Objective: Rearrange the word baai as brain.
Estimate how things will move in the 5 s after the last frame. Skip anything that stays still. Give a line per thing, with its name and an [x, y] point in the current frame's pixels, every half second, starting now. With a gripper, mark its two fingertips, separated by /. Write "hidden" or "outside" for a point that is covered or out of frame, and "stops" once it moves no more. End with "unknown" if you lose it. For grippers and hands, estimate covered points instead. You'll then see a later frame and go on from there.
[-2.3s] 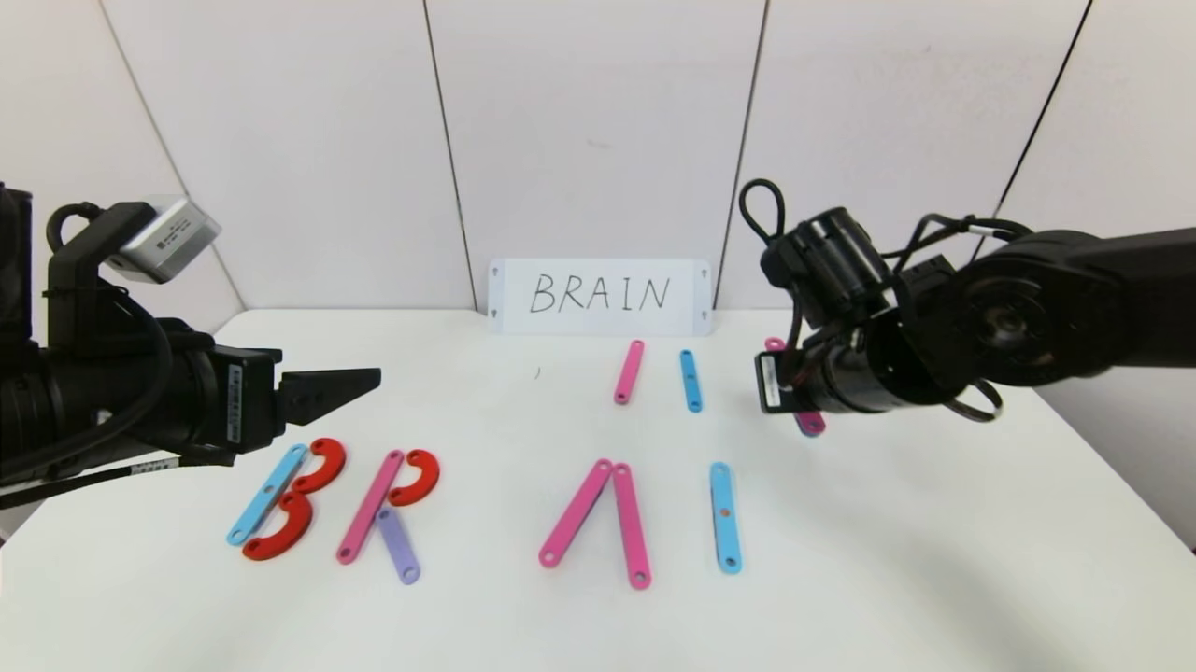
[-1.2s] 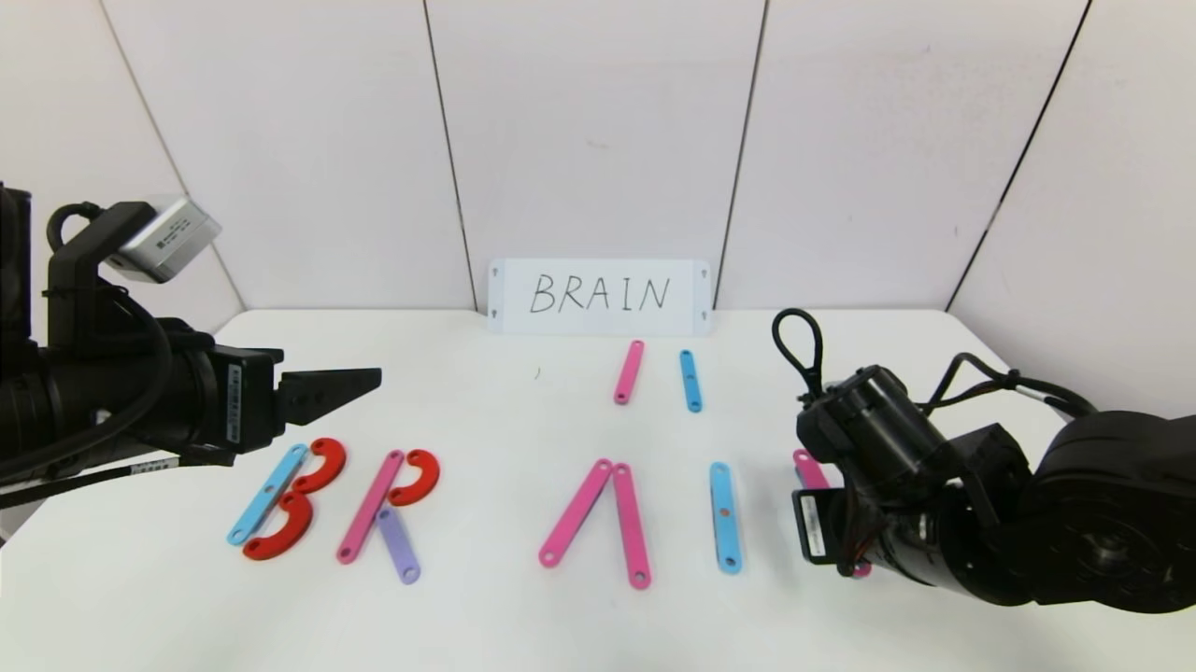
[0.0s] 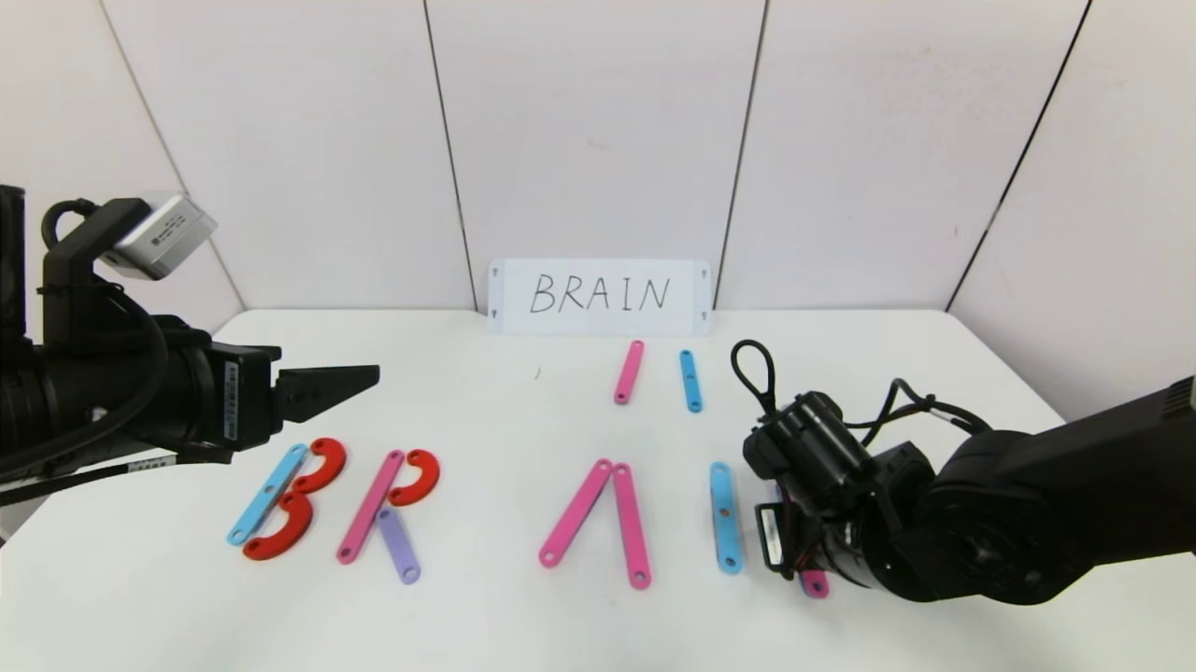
blue plastic strip: [690, 381] [690, 381] [690, 381] [690, 381] [690, 381] [690, 381] [690, 381] [690, 381] [690, 381] [693, 381] [714, 363]
robot's left gripper: [275, 357]/[367, 374] [275, 358]/[367, 375] [275, 359]/[367, 375] [278, 361]/[370, 377] [284, 366]/[375, 382] [288, 369]/[378, 388] stops
robot's right gripper: [782, 525]/[825, 521] [754, 498]/[848, 494] [727, 400]/[815, 393] [679, 368]/[753, 357] [676, 387]/[745, 377] [676, 373]/[744, 365] [664, 372]/[732, 369] [663, 370]/[731, 370] [665, 371]/[730, 372] [686, 376]/[708, 376] [708, 371]/[718, 371]

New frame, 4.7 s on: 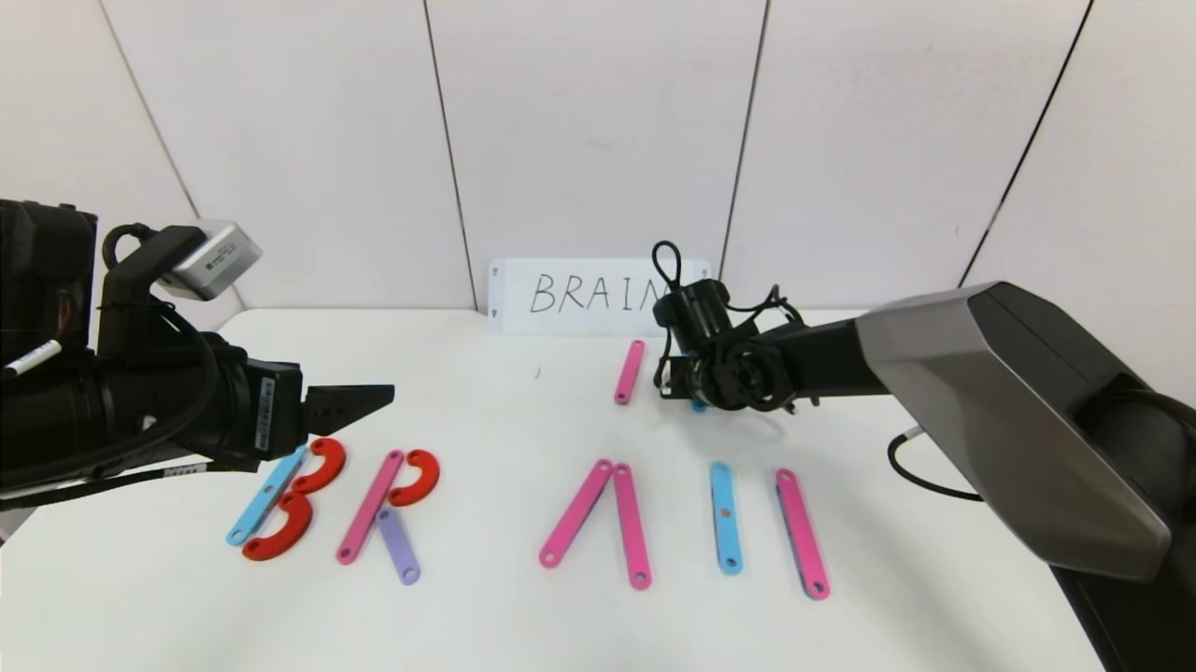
blue plastic strip: [693, 381] [725, 355] [860, 389] [896, 510] [888, 548] [866, 539] [857, 539] [850, 541] [854, 549] [883, 553] [879, 548]
robot's right gripper: [694, 376]/[705, 376] [721, 356]/[731, 355] [829, 343]/[843, 341] [925, 528]/[941, 524] [877, 546]/[891, 542] [845, 530]/[858, 527] [860, 526]/[873, 524] [846, 522]/[859, 521] [846, 543]/[859, 541] [870, 542]/[881, 538] [873, 535]/[883, 531]

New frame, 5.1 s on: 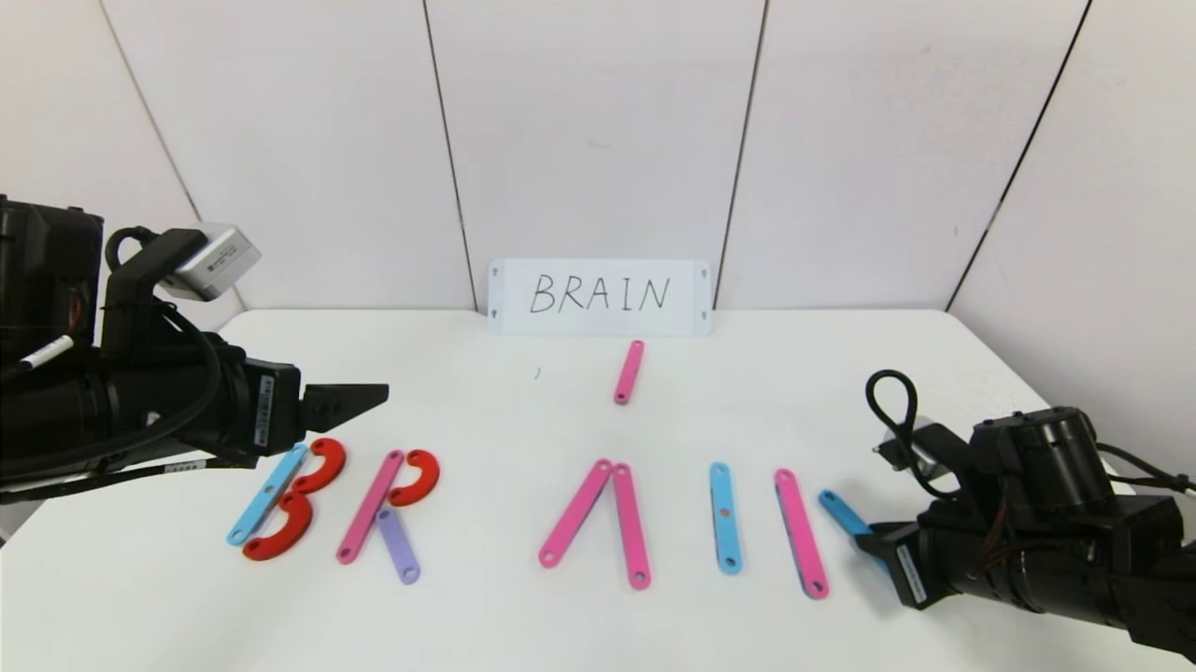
blue plastic strip: [875, 547] [863, 542] [852, 537] stops
robot's right gripper: [866, 536]/[876, 531] [849, 533]/[859, 528] [846, 528]/[856, 523] [844, 523]/[854, 518] [840, 522]/[856, 515] [820, 490]/[885, 466] [754, 351]/[835, 333] [676, 343]/[751, 328] [650, 366]/[721, 353] [639, 362]/[710, 356] [619, 363]/[688, 357]

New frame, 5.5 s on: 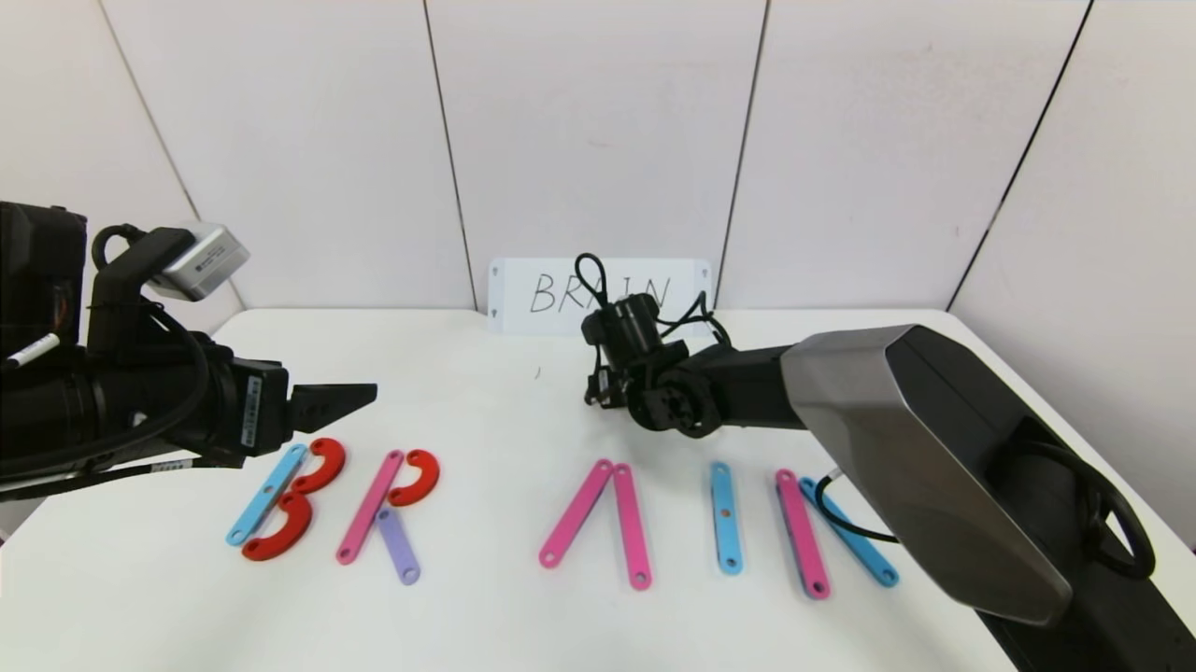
robot's right gripper: [608, 375]/[676, 368] [609, 376]/[676, 370] [624, 362]/[691, 366] [612, 367]/[681, 370] [610, 370]/[678, 373] [615, 369]/[682, 373] [620, 371]/[683, 374] [642, 375]/[662, 376] [652, 375]/[663, 375] [705, 327]/[716, 328] [825, 307]/[841, 307]

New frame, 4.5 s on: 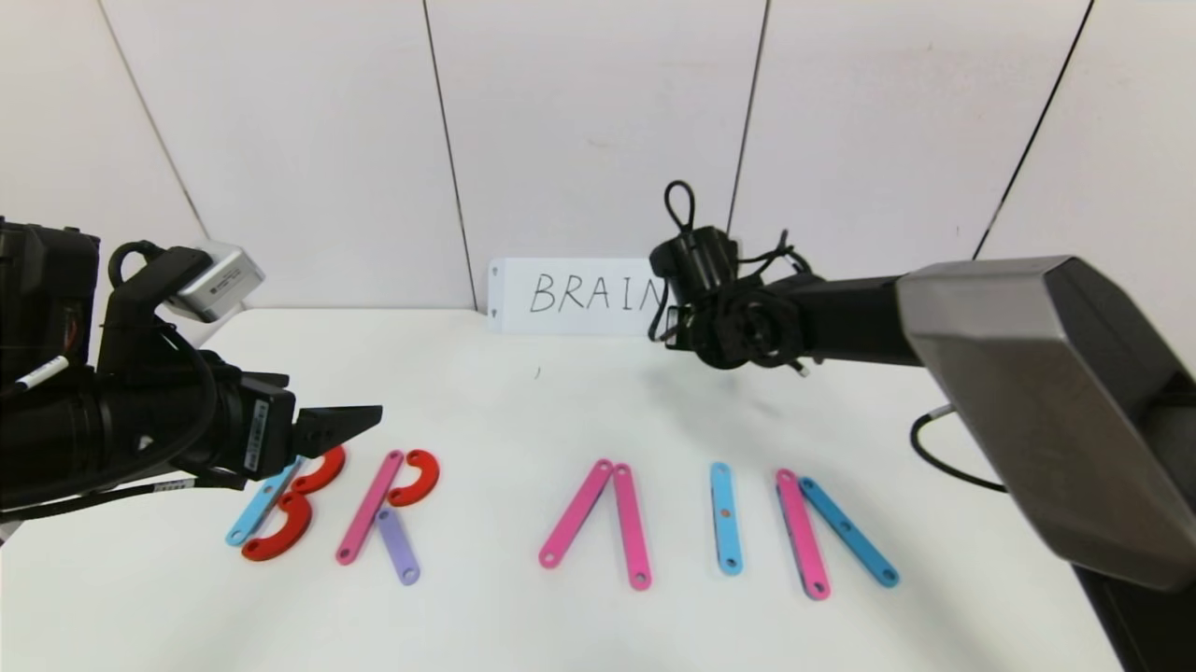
pink plastic strip: hidden hidden hidden [905, 462] [890, 495] [907, 515] [907, 517] [889, 511] stops
robot's right gripper: [711, 323]/[722, 324] [836, 310]/[852, 311] [956, 389]/[976, 390] [893, 470]/[909, 471] [890, 492]/[906, 493] [896, 510]/[912, 511] [914, 515]/[930, 515] [886, 504]/[901, 504] stops

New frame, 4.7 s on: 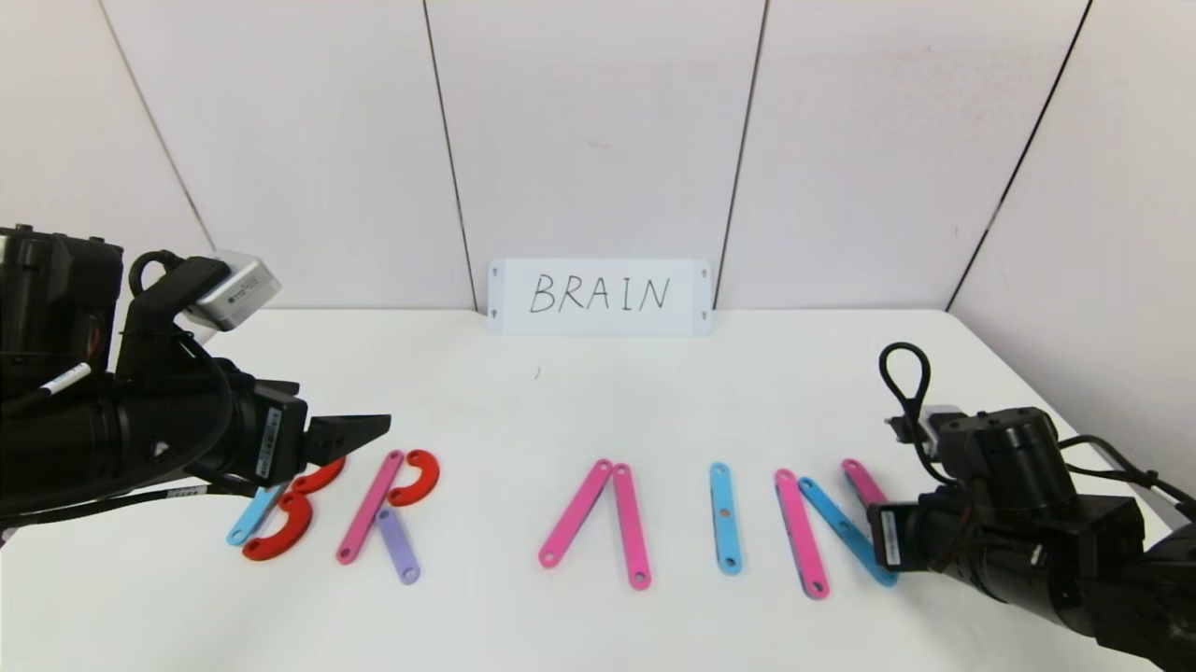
robot's left gripper: [293, 393]/[379, 422] [294, 394]/[379, 422] [295, 396]/[380, 426] [296, 397]/[381, 428] [290, 370]/[378, 397] [75, 318]/[209, 339] outside outside outside outside outside
robot's right gripper: [881, 512]/[896, 511] [884, 510]/[898, 510] [865, 513]/[920, 511] [860, 470]/[955, 472] [903, 402]/[1014, 406] [1179, 306]/outside outside stops

